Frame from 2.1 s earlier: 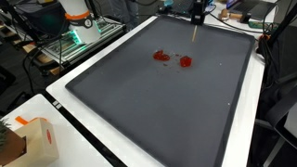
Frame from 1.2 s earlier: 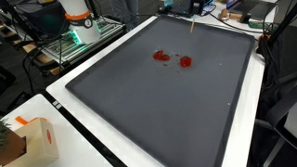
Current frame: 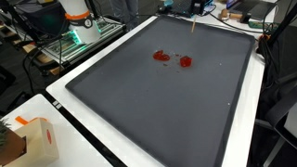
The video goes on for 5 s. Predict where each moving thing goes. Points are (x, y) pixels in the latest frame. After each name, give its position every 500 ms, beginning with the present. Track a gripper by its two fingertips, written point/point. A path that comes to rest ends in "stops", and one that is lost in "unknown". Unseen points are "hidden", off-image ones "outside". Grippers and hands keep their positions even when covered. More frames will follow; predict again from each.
wooden stick: (194, 23) (205, 28) hidden hidden hidden hidden hidden hidden hidden hidden hidden
gripper: (196, 14)/(197, 13) (206, 22)/(207, 19) (205, 30)/(205, 28) (202, 37)/(202, 35) (199, 43)/(200, 41) (199, 45)/(199, 43) (198, 47)/(199, 45) (198, 48)/(198, 46) (199, 47)/(200, 45) (203, 43)/(204, 40) (204, 39)/(206, 36)

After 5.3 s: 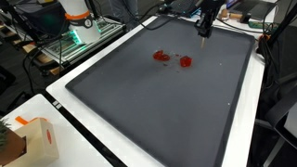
wooden stick: (203, 41) (198, 40) (197, 39) (196, 40) (188, 49) (181, 58) (181, 61) (182, 65) (182, 67) (184, 68) (186, 68)
gripper: (203, 37)/(205, 35) (198, 35)/(199, 33) (198, 33)/(199, 32) (197, 34)/(199, 32) (189, 47)/(190, 46) (183, 51)/(185, 51) (184, 54)/(185, 54) (185, 59)/(186, 59) (185, 61)/(186, 62) (187, 62)/(188, 63) (189, 62)/(190, 62)

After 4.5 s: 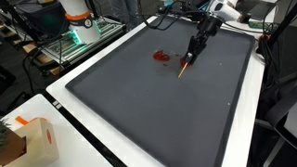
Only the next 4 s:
wooden stick: (184, 68) (186, 68) (188, 68) (192, 64) (195, 59) (196, 53) (195, 48) (195, 46) (195, 43)
gripper: (187, 62)/(188, 63) (190, 62)/(190, 62) (192, 61)/(193, 61) (196, 58)/(197, 58) (199, 54)/(199, 53) (199, 47)/(199, 46) (199, 41)/(199, 40) (198, 38)/(198, 36) (197, 37)/(197, 36)

